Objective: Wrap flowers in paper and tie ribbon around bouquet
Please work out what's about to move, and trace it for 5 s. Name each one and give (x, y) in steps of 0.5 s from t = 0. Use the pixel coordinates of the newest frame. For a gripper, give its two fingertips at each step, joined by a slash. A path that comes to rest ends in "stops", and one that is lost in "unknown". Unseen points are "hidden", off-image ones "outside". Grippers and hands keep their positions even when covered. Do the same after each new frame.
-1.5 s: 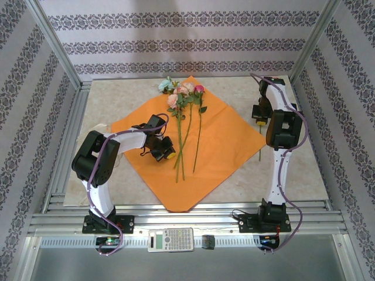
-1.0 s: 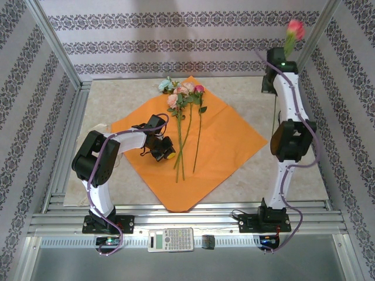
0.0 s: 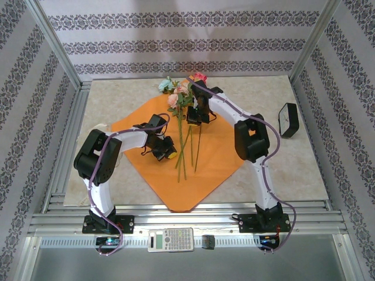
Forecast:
orange wrapping paper: (188, 142) (189, 141) (191, 140) (195, 138) (199, 136) (201, 135) (202, 133) (203, 132) (201, 130) stops
large bright pink rose: (193, 115) (194, 114) (194, 114) (199, 112) (202, 111) (203, 110) stops
light blue flower: (178, 122) (179, 121) (180, 120) (185, 118) (189, 117) stops
peach rose: (178, 133) (180, 132) (181, 131) (187, 129) (191, 128) stops
pale pink flower: (187, 122) (188, 121) (189, 120) (194, 119) (198, 117) stops
small magenta rosebud: (200, 125) (201, 124) (202, 123) (207, 121) (211, 119) (211, 118) stops
robot's left gripper: (175, 155)/(175, 155) (179, 153)/(179, 153) (180, 140)/(180, 140) (172, 146)/(172, 146) (181, 142)/(181, 142) (182, 141)/(182, 141) (183, 140)/(183, 140) (175, 136)/(180, 132) (162, 179)/(172, 169) (184, 173)/(186, 170) (184, 163)/(184, 163)
robot's right gripper: (191, 124)/(191, 124) (190, 123)/(199, 125) (216, 134)/(222, 136) (220, 141)/(224, 144) (230, 143)/(239, 150) (223, 176)/(233, 184) (225, 177)/(225, 177) (224, 167)/(224, 167) (225, 164)/(225, 164) (225, 164)/(225, 164) (227, 147)/(234, 153)

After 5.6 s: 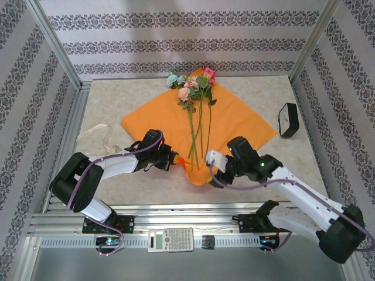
robot's left gripper: (178, 157)/(178, 157) (178, 156)/(178, 156) (172, 154)/(172, 152) (162, 156)/(166, 144) (155, 160)/(161, 149) (161, 167)/(169, 153) (161, 172)/(162, 168) (162, 170)/(162, 170) (165, 167)/(165, 167) stops
robot's right gripper: (208, 179)/(212, 166) (205, 188)/(205, 173) (203, 166)/(203, 166) (200, 155)/(200, 155) (208, 147)/(208, 147) (209, 150)/(209, 150) (203, 169)/(203, 169) (207, 163)/(207, 163) (210, 154)/(213, 154) (211, 159)/(219, 157) (208, 166)/(220, 153)

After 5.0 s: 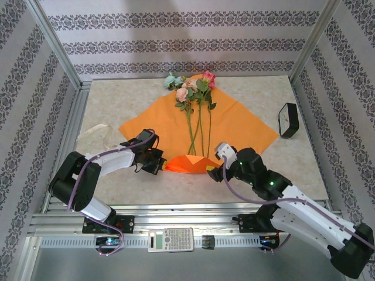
robot's left gripper: (165, 165)/(165, 165) (165, 164)/(165, 164) (164, 164)/(167, 158) (159, 172)/(166, 162) (167, 167)/(172, 159) (168, 167)/(168, 167) (167, 170)/(167, 170) (168, 169)/(168, 169) (169, 167)/(169, 167) stops
robot's right gripper: (208, 166)/(220, 153) (202, 170)/(210, 154) (206, 148)/(206, 148) (212, 147)/(212, 147) (211, 146)/(211, 146) (210, 146)/(211, 146) (215, 142)/(223, 147) (192, 169)/(196, 178) (180, 165)/(181, 171) (186, 161)/(188, 168) (197, 166)/(197, 166)

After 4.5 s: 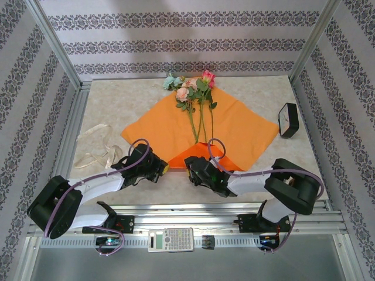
orange wrapping paper: (200, 131) (200, 130) (200, 130) (199, 130) (198, 130) (198, 130) (198, 130) (198, 131) (200, 132) (205, 131) (211, 130)
robot's left gripper: (168, 166)/(168, 166) (167, 166)/(167, 166) (164, 167)/(164, 167) (162, 167)/(162, 167) (160, 166)/(160, 166) (159, 167)/(160, 167) (160, 166)/(160, 166) (160, 169)/(160, 169) (166, 164)/(166, 164) (176, 163)/(176, 163) (182, 161)/(182, 161)
robot's right gripper: (186, 161)/(188, 168) (197, 166)/(197, 166) (209, 165)/(211, 172) (221, 164)/(222, 166) (225, 164)/(226, 165) (226, 166)/(226, 166) (219, 161)/(224, 167) (181, 163)/(181, 163) (176, 169)/(177, 169) (177, 169)/(178, 169) (188, 158)/(192, 161)

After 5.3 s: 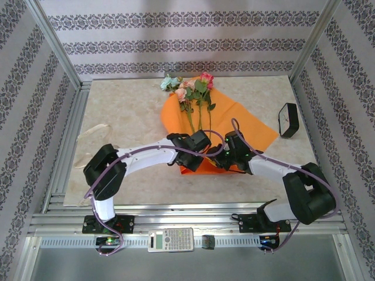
orange wrapping paper: (214, 130) (216, 131) (217, 132) (218, 132) (218, 132) (220, 134) (220, 135) stops
peach rose: (190, 126) (190, 126) (190, 126) (191, 126) (192, 127) (193, 129) (194, 130) stops
robot's left gripper: (191, 163)/(191, 163) (190, 169)/(194, 173) (192, 170)/(195, 174) (192, 171)/(195, 174) (186, 163)/(197, 171) (180, 165)/(189, 165) (181, 166)/(191, 165) (186, 166)/(190, 165) (185, 166)/(191, 166) (195, 169)/(206, 176) (191, 173)/(201, 180)
robot's right gripper: (206, 156)/(209, 159) (211, 145)/(217, 152) (205, 137)/(217, 147) (198, 137)/(211, 142) (211, 145)/(211, 145) (214, 146)/(214, 146) (216, 148)/(216, 148) (214, 151)/(221, 153) (215, 170)/(219, 173) (222, 172)/(223, 173) (218, 164)/(222, 169)

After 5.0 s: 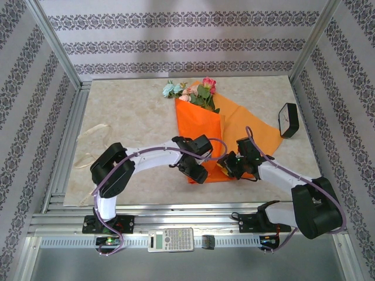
orange wrapping paper: (221, 136) (221, 136) (223, 138) (226, 140) (231, 140) (231, 140) (230, 139) (225, 134) stops
large bright pink rose: (206, 118) (206, 118) (207, 119) (209, 122) (215, 121) (215, 121) (215, 120) (211, 117) stops
light blue flower: (190, 122) (190, 122) (192, 123) (194, 127) (200, 125) (200, 124) (200, 123) (196, 119) stops
peach rose: (195, 132) (195, 132) (196, 133) (199, 137) (204, 135) (203, 134) (203, 133) (199, 129) stops
pale pink flower: (202, 124) (202, 124) (203, 125) (204, 128) (210, 127) (210, 126) (210, 125) (206, 122) stops
small magenta rosebud: (214, 126) (214, 126) (215, 128) (217, 131) (223, 130) (223, 129) (223, 129) (218, 126) stops
robot's left gripper: (191, 173)/(201, 180) (181, 165)/(192, 166) (178, 159)/(190, 157) (182, 147)/(190, 142) (188, 132)/(190, 131) (182, 120)/(185, 118) (182, 118)/(187, 115) (182, 110)/(182, 110) (170, 122)/(177, 116) (181, 152)/(186, 149) (189, 155)/(191, 153)
robot's right gripper: (218, 164)/(222, 169) (210, 163)/(212, 165) (213, 165)/(213, 165) (217, 173)/(217, 173) (220, 171)/(220, 171) (217, 168)/(217, 168) (216, 170)/(216, 170) (213, 163)/(213, 163) (211, 166)/(211, 166) stops

